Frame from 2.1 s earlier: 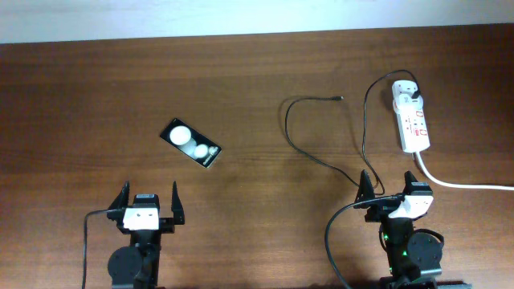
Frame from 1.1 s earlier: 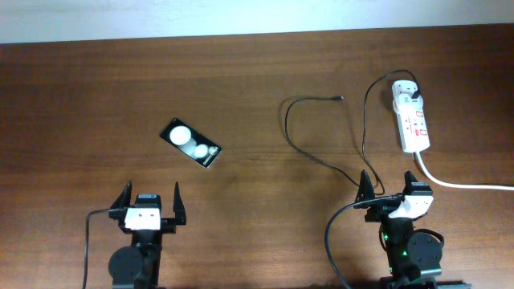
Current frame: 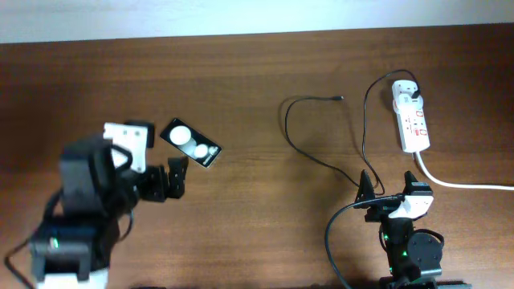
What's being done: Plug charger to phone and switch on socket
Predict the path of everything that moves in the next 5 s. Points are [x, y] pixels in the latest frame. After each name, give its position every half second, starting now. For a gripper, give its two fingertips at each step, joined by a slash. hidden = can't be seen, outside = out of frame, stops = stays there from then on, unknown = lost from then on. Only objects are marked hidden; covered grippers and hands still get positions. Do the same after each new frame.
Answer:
black Galaxy flip phone: [191, 143] [191, 143] [191, 143] [191, 143] [191, 143] [192, 143] [196, 145] [198, 147] [198, 156] [205, 164] [229, 163]
robot's left gripper: [141, 157]/[186, 161] [156, 169]/[196, 153] [161, 148]/[194, 124] [174, 145]/[202, 121] [179, 148]/[206, 126] [179, 154]/[202, 132] [184, 148]/[209, 138] [187, 151]/[212, 142] [186, 151]/[213, 141] [192, 169]/[220, 156] [223, 168]/[245, 154]

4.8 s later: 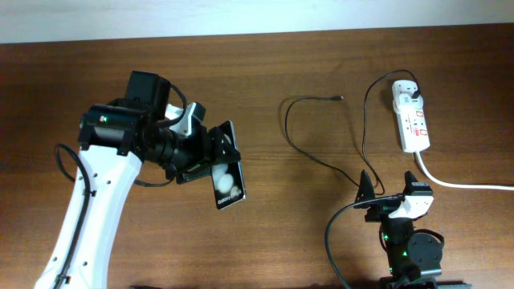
black Galaxy flip phone: [224, 165] [237, 160] [243, 156] [245, 158] [247, 158] [244, 161] [231, 164] [214, 148] [206, 139] [210, 136] [223, 144]
robot's left gripper: [213, 171]/[237, 157] [229, 165]/[249, 150] [233, 162]/[251, 143] [238, 167]/[255, 147] [238, 167]/[256, 147] [241, 164]/[258, 145] [214, 174]/[238, 164] [193, 150]/[220, 138] [189, 146]/[216, 134] [196, 143]/[224, 132] [204, 146]/[231, 135]

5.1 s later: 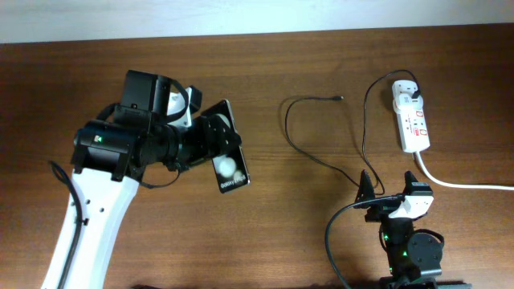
black Galaxy flip phone: [226, 147] [237, 156] [236, 156] [235, 156] [235, 156] [234, 149] [238, 140] [240, 136] [240, 136] [240, 136] [227, 153]
robot's left gripper: [211, 151]/[237, 139] [226, 161]/[250, 146] [224, 161]/[248, 146] [224, 162]/[247, 147] [224, 161]/[248, 146] [224, 154]/[247, 140] [227, 149]/[248, 128] [231, 145]/[250, 122] [231, 145]/[250, 121] [228, 148]/[253, 116] [132, 211]/[173, 195]
robot's right gripper: [365, 172]/[406, 173] [365, 172]/[406, 173] [365, 172]/[406, 173] [365, 172]/[406, 173] [360, 173]/[399, 172] [318, 209]/[330, 198] [326, 178]/[347, 179] [238, 164]/[262, 152] [246, 144]/[253, 143] [252, 143]/[252, 143] [245, 154]/[246, 154]

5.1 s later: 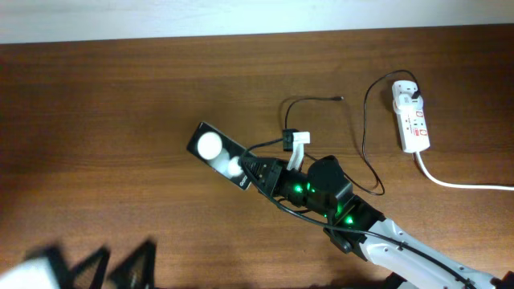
black Galaxy flip phone: [225, 156] [230, 167] [233, 171] [220, 186] [215, 190] [210, 193] [205, 196] [212, 197] [229, 195] [241, 196] [241, 194]
robot's left gripper: [114, 239]/[156, 228] [149, 225]/[181, 213] [205, 207]/[208, 186] [204, 203]/[199, 180] [204, 199]/[196, 182] [201, 195]/[194, 181] [200, 190]/[198, 186] [192, 194]/[192, 193] [231, 188]/[231, 188] [241, 190]/[241, 190] [240, 188]/[241, 188]
robot's right gripper: [242, 159]/[242, 159] [241, 174]/[242, 174] [255, 167]/[256, 167] [238, 188]/[238, 188] [237, 188]/[237, 188] [229, 194]/[229, 194] [223, 196]/[224, 198] [230, 202]/[238, 215] [258, 203]/[288, 216] [314, 148]/[344, 165] [319, 104]/[341, 122]

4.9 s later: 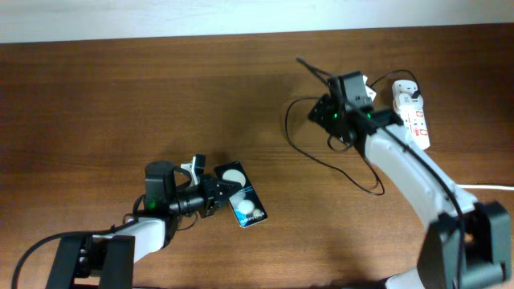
black Galaxy flip phone: [241, 194] [241, 194] [239, 192] [239, 191] [238, 189] [238, 176] [237, 163] [230, 153] [197, 150] [185, 150] [188, 157]
black charger cable: [351, 132] [351, 132] [351, 132] [357, 132] [363, 135] [365, 149] [367, 164] [368, 175] [371, 175] stops
robot's left gripper: [241, 188]/[241, 188] [240, 187]/[240, 187] [238, 186]/[238, 185] [238, 185]/[238, 185] [238, 185]/[238, 185] [246, 179]/[246, 179] [239, 151]/[238, 150] [237, 145]/[237, 144] [194, 138]/[194, 137] [185, 144]/[185, 144] [187, 146]/[187, 146]
robot's right gripper: [317, 110]/[341, 127] [315, 86]/[332, 106] [313, 88]/[324, 101] [315, 98]/[315, 99] [320, 123]/[320, 123] [344, 157]/[344, 157] [336, 219]/[337, 219] [322, 212]/[323, 212] [293, 209]/[294, 209] [286, 202]/[302, 201] [298, 207]/[299, 207]

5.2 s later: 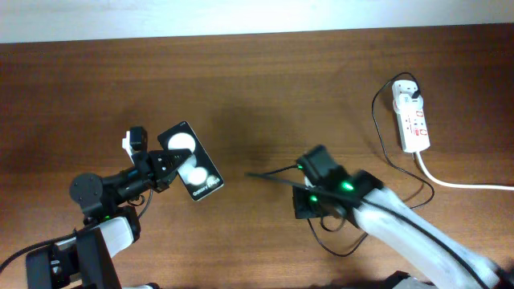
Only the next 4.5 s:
black Galaxy flip phone: [190, 161] [227, 161] [244, 157] [243, 157] [242, 159] stops
black charger cable: [374, 174] [365, 181] [354, 182] [347, 180] stops
robot's left gripper: [191, 154]/[191, 153] [241, 159]/[241, 158] [243, 145]/[243, 145] [247, 155]/[247, 155] [242, 154]/[242, 154] stops
robot's right gripper: [300, 205]/[300, 205] [312, 228]/[312, 228] [281, 234]/[281, 234] [272, 222]/[273, 222] [270, 226]/[270, 226] [266, 228]/[266, 228] stops

